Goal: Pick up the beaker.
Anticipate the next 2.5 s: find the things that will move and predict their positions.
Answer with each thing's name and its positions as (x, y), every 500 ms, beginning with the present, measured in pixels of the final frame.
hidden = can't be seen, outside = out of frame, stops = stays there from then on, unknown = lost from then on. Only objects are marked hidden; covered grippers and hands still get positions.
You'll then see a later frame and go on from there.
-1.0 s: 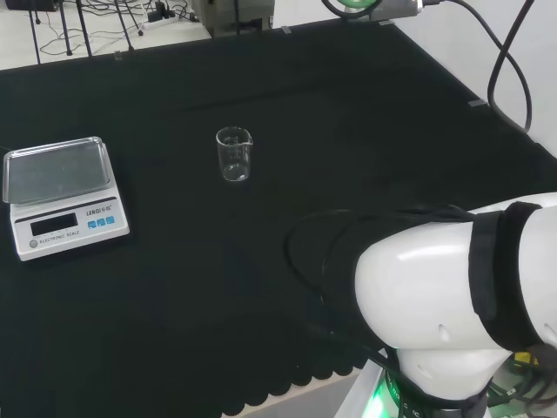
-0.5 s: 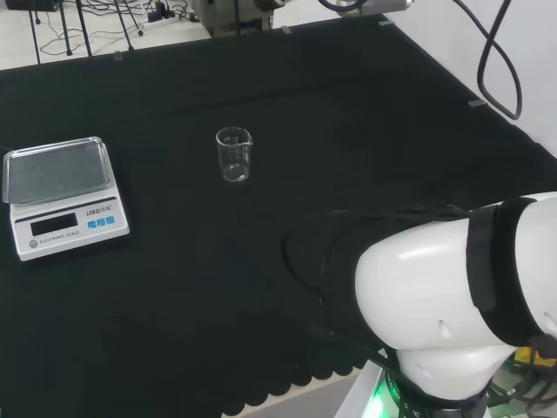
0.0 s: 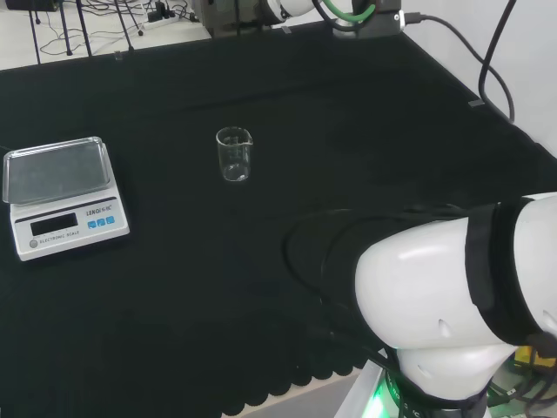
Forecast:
robot's hand: outside (256, 4) (237, 66) (220, 83) (210, 110) (221, 114)

